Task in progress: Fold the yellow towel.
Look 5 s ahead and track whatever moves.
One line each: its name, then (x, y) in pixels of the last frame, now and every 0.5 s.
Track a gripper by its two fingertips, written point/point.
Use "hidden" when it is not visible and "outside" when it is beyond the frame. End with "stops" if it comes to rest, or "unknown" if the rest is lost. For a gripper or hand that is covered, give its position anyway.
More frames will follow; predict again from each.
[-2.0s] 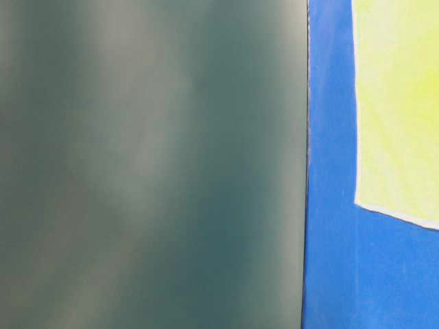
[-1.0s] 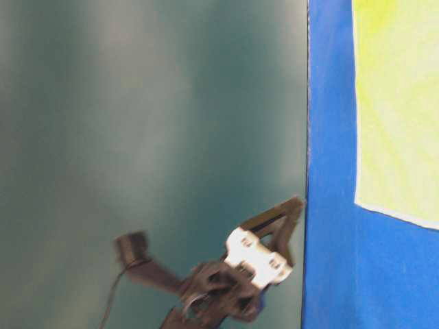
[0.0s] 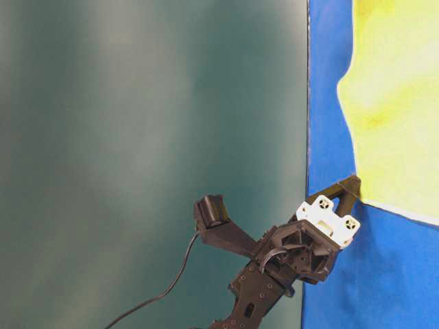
yellow towel: (395, 107) (388, 107) (380, 107) (379, 108) (411, 116) (424, 120) stops
robot's left gripper: (357, 186)/(361, 183) (314, 188)/(317, 185) (298, 187)/(301, 185) (302, 180)/(305, 179) (376, 188)/(382, 189) outside outside (372, 182)/(419, 202) (368, 175)/(402, 175) (411, 186)/outside (417, 211)/(425, 212)

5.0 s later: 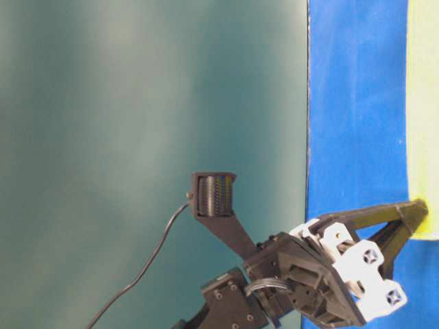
yellow towel: (423, 118) (391, 118) (355, 107) (338, 84) (338, 58) (339, 32) (340, 14) hidden (388, 86) (388, 87) (390, 97)
robot's left gripper: (417, 211)/(425, 212) (344, 193)/(350, 193) (277, 172)/(282, 173) (233, 116)/(237, 117) outside outside outside outside outside outside (324, 180)/(382, 221)
robot's right gripper: outside outside outside outside (224, 56)/(222, 48) (226, 84)/(224, 76) (223, 1)/outside (267, 75)/(264, 68) (286, 140)/(283, 132) (289, 145)/(280, 126) (260, 120)/(251, 97)

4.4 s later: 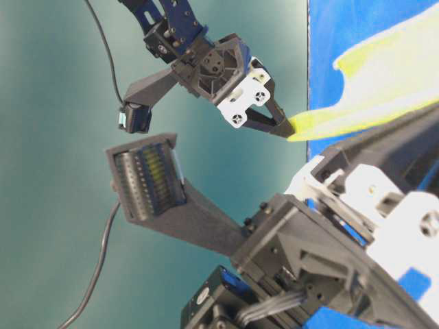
yellow towel: (388, 86) (390, 95) (392, 105) (392, 108) (392, 108) (392, 108) (391, 108) (386, 106) (382, 105) (373, 103) (359, 102)
robot's left gripper: outside (348, 162)/(414, 197) (231, 239)/(249, 271) outside (187, 294)/(192, 316) (248, 189)/(262, 172) (316, 170)/(337, 149) (329, 160)/(334, 154) (318, 157)/(322, 153) (289, 159)/(293, 156) (262, 153)/(266, 152)
robot's right gripper: (288, 142)/(282, 130) (273, 130)/(263, 106) (197, 34)/(199, 26) outside outside (295, 53)/(282, 37) (355, 80)/(335, 62) (352, 73)/(343, 64) (347, 71)/(341, 64) (310, 74)/(305, 66) (287, 55)/(283, 47)

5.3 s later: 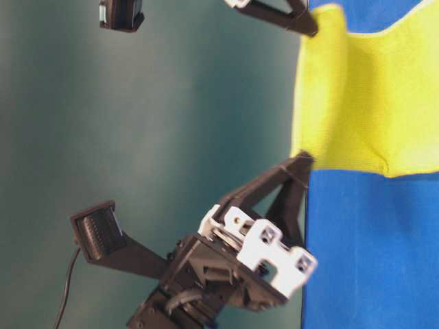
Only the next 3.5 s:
yellow towel: (370, 96) (406, 91) stops
robot's left gripper: (319, 164)/(325, 164) outside outside (406, 164)/outside (240, 251)/(262, 291) outside outside outside
robot's right gripper: (327, 23)/(320, 17) (411, 0)/outside (420, 4)/outside (403, 10)/(373, 8) outside outside outside outside

